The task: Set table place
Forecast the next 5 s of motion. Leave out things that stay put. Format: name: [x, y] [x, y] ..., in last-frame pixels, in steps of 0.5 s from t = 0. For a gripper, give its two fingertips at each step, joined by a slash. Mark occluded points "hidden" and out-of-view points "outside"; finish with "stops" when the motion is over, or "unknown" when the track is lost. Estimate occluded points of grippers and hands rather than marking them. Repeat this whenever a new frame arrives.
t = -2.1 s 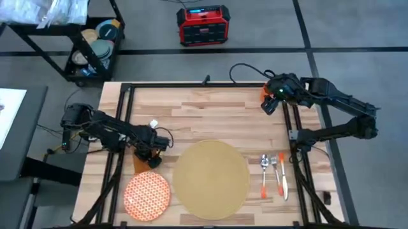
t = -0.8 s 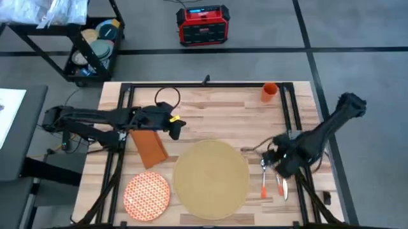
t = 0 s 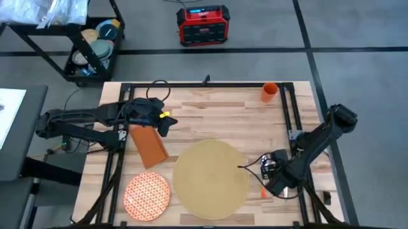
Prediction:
orange-handled fork: hidden [277, 176] [277, 176] [277, 176] [267, 171] [240, 153] [209, 132] [195, 126] stops
left gripper: [178, 121]/[177, 123] [178, 121]/[177, 123] [178, 121]/[177, 123] [178, 121]/[177, 123] [173, 122]/[172, 124] [161, 124]/[160, 126] [149, 124]/[147, 126] [150, 122]/[148, 124] [159, 121]/[157, 123] [179, 126]/[175, 128] [192, 124]/[185, 127]
right gripper: [265, 167]/[274, 168] [269, 171]/[278, 170] [271, 172]/[279, 171] [273, 172]/[278, 171] [265, 167]/[267, 166] [237, 150]/[240, 148] [205, 129]/[207, 127] [191, 124]/[194, 122] [192, 121]/[198, 117] [221, 106]/[228, 104] [254, 103]/[260, 102]

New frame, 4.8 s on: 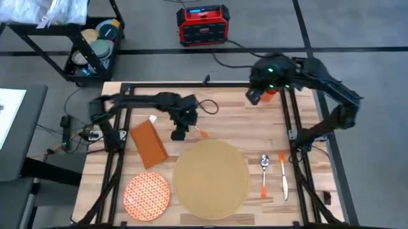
orange-handled fork: [194, 125] [194, 125] [194, 125] [194, 125] [193, 125] [183, 129] [167, 139] [158, 140] [149, 142] stops
left gripper: [189, 128]/[182, 130] [197, 118]/[188, 123] [195, 119]/[187, 124] [193, 121]/[187, 125] [191, 122]/[188, 123] [182, 127]/[179, 128] [166, 135]/[163, 137] [157, 137]/[154, 139] [148, 138]/[145, 140] [148, 137]/[141, 141] [160, 133]/[153, 137]
right gripper: [251, 97]/[256, 96] [259, 113]/[265, 112] [263, 108]/[268, 111] [266, 104]/[270, 111] [263, 104]/[267, 110] [261, 104]/[266, 110] [260, 103]/[265, 110] [258, 103]/[263, 108] [257, 102]/[262, 107] [256, 102]/[261, 107] [259, 118]/[266, 122]

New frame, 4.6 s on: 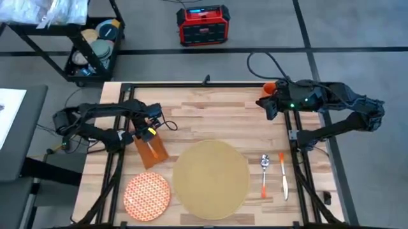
orange-handled knife: [284, 176] [284, 176] [284, 176] [284, 176] [284, 176] [284, 176] [282, 173] [279, 169] [277, 165] [277, 163] [273, 158]
left gripper: [149, 137]/[141, 141] [162, 133]/[156, 136] [176, 128]/[172, 131] [190, 124]/[187, 127] [190, 124]/[187, 127] [190, 124]/[187, 127] [190, 124]/[187, 126] [190, 124]/[187, 126] [190, 123]/[188, 125] [190, 120]/[188, 123] [190, 117]/[187, 119]
right gripper: [256, 102]/[261, 107] [260, 122]/[267, 126] [264, 141]/[272, 144] [268, 161]/[277, 162] [272, 162]/[281, 163] [276, 164]/[284, 163] [277, 163]/[284, 162] [276, 160]/[280, 160] [275, 156]/[279, 156] [274, 153]/[280, 153] [270, 151]/[274, 150]

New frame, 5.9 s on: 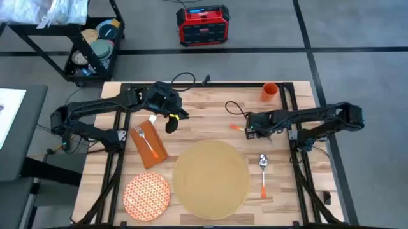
orange-handled knife: [252, 132] [251, 125] [246, 122] [248, 123] [247, 127] [247, 127] [245, 127] [243, 127] [239, 135] [232, 148] [233, 153]
round tan placemat: [211, 179] [211, 179] [211, 179] [211, 179] [211, 179] [211, 179] [210, 178] [210, 176] [209, 176] [206, 177] [202, 178]
left gripper: [189, 116]/[187, 118] [189, 116]/[186, 119] [187, 118]/[185, 121] [187, 122]/[184, 125] [199, 149]/[196, 151] [203, 162]/[201, 164] [203, 163]/[201, 165] [203, 160]/[202, 162] stops
right gripper: [247, 132]/[248, 130] [247, 128]/[245, 126] [245, 126]/[242, 124] [245, 127]/[243, 125] [246, 131]/[244, 129] [247, 131]/[244, 129] [246, 130]/[243, 129] [245, 129]/[242, 129] [241, 135]/[238, 137] [235, 150]/[232, 151] [238, 160]/[234, 161]

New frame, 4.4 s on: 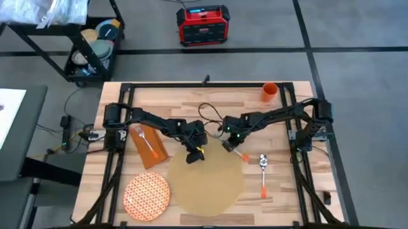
orange-handled knife: [231, 148] [233, 152] [234, 155] [234, 155] [234, 155] [234, 155] [234, 155] [232, 154] [236, 153] [238, 151] [239, 151]
round tan placemat: [207, 177] [203, 178] [200, 178] [200, 178] [200, 178] [200, 177] [200, 177] [198, 177] [205, 176] [207, 174] [207, 173]
right gripper: [234, 148]/[231, 149] [238, 158]/[234, 159] [240, 162]/[234, 164] [239, 156]/[232, 159] [235, 143]/[228, 146] [243, 167]/[235, 169] [240, 167]/[236, 169] [237, 167]/[234, 169] [244, 163]/[241, 165] [245, 162]/[242, 163] [247, 162]/[244, 164]

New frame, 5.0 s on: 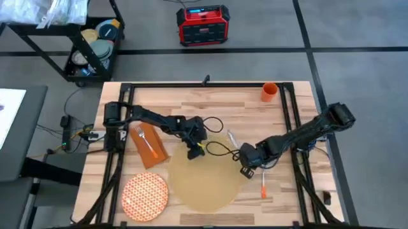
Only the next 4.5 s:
left gripper: [205, 154]/[203, 156] [205, 154]/[203, 156] [205, 154]/[203, 156] [205, 154]/[203, 156] [205, 151]/[203, 153] [205, 149]/[203, 151] [211, 146]/[209, 147] [219, 138]/[217, 140] [220, 132]/[218, 134] [230, 131]/[227, 132]

